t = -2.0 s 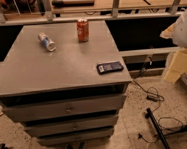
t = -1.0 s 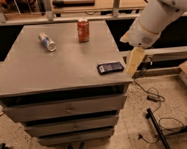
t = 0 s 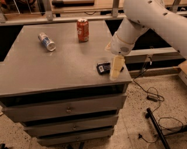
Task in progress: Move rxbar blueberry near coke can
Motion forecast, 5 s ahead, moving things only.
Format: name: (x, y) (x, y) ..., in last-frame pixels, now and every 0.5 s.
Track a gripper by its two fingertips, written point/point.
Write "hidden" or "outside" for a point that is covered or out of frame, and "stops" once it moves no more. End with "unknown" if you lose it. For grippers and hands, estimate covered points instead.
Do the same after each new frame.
yellow-fingered robot gripper: (113, 79)/(105, 49) (112, 78)/(105, 51) (112, 78)/(105, 52) (113, 80)/(105, 52) (114, 81)/(106, 54) stops

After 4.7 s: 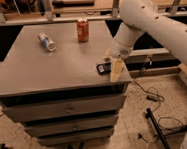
dark blue rxbar blueberry: (110, 68) (110, 68) (110, 68) (110, 68) (110, 68) (110, 68) (110, 68) (110, 66) (110, 65) (112, 54) (110, 45)
yellow-fingered robot gripper: (113, 81)/(105, 55) (113, 81)/(105, 55) (113, 80)/(105, 55) (113, 80)/(106, 56) (115, 81)/(107, 56) (114, 76)/(108, 58) (112, 71)/(108, 60) (111, 70)/(108, 59) (112, 69)/(109, 58) (114, 58)/(110, 47) (112, 50)/(109, 38)

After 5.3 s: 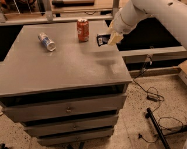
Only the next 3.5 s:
dark blue rxbar blueberry: (109, 40) (109, 39) (108, 37) (104, 37) (100, 37) (100, 36) (102, 42) (102, 42)
yellow-fingered robot gripper: (110, 45)/(108, 32) (110, 44)/(108, 32) (109, 42)/(107, 30) (106, 41)/(103, 30) (102, 40)/(99, 30) (101, 41)/(98, 25) (103, 48)/(98, 17) (108, 49)/(104, 18)

